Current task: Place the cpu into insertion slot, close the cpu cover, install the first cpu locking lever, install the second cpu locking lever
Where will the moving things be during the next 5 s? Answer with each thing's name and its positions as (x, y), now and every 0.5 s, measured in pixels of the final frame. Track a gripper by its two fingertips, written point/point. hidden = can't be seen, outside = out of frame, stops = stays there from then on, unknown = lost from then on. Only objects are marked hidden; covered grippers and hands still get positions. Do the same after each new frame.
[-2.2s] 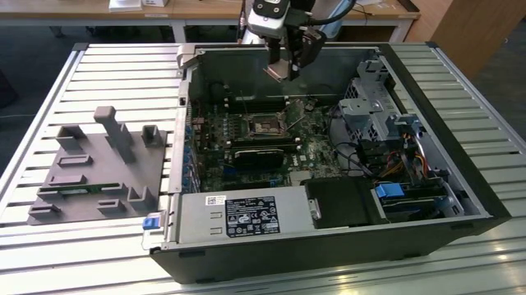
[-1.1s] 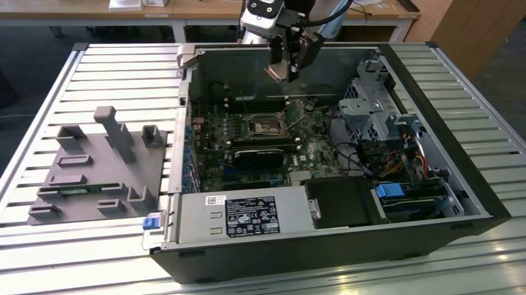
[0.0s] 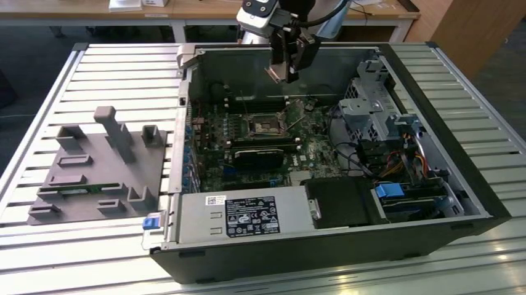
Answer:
silver cpu chip: (279, 72) (279, 73) (279, 73) (279, 74) (279, 75) (278, 77) (276, 79) (276, 79) stops
gripper: (289, 88)/(277, 74) (289, 89)/(278, 74) (289, 89)/(278, 74) (288, 90)/(278, 75) (288, 93)/(279, 77) (286, 94)/(279, 78) (284, 95)/(278, 79) stops

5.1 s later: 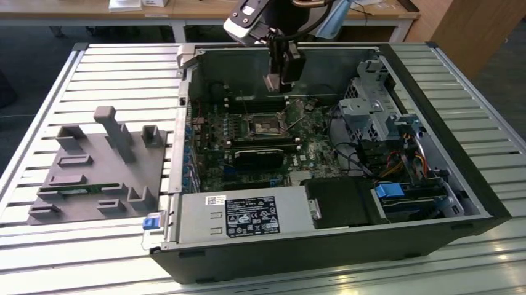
silver cpu chip: (273, 83) (272, 84) (271, 86) (270, 88) (269, 89) (269, 91) (268, 92) (267, 94) (266, 97) stops
gripper: (283, 99)/(276, 83) (282, 100)/(276, 84) (282, 101)/(275, 85) (281, 103)/(274, 87) (280, 105)/(274, 89) (279, 107)/(273, 91) (278, 108)/(272, 92) (278, 110)/(271, 94) (277, 113)/(271, 97) stops

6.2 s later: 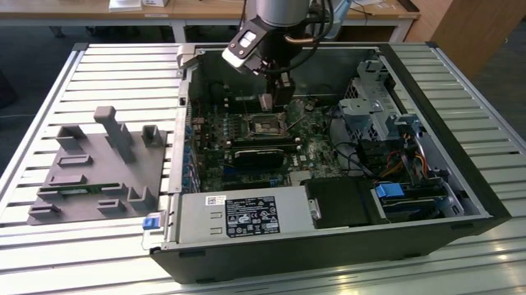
silver cpu chip: (266, 102) (266, 102) (265, 103) (265, 106) (265, 108) (265, 110) (265, 111) (265, 111) (265, 113) stops
gripper: (276, 118)/(271, 102) (275, 117)/(271, 101) (274, 118)/(270, 103) (274, 121)/(270, 106) (273, 123)/(270, 108) (273, 125)/(270, 110) (273, 126)/(270, 111) (273, 126)/(270, 111) (273, 127)/(269, 112) (272, 129)/(269, 114) (271, 132)/(268, 117)

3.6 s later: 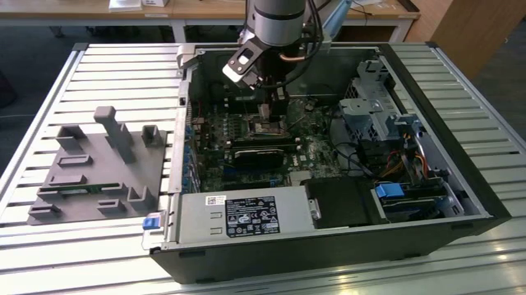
silver cpu chip: (265, 111) (265, 113) (265, 115) (265, 117) (265, 118) (265, 119) (264, 120) (263, 121) stops
gripper: (273, 126)/(270, 111) (273, 127)/(269, 112) (272, 130)/(269, 115) (271, 132)/(268, 117) (271, 133)/(268, 118) (271, 134)/(268, 119) (270, 134)/(267, 119) stops

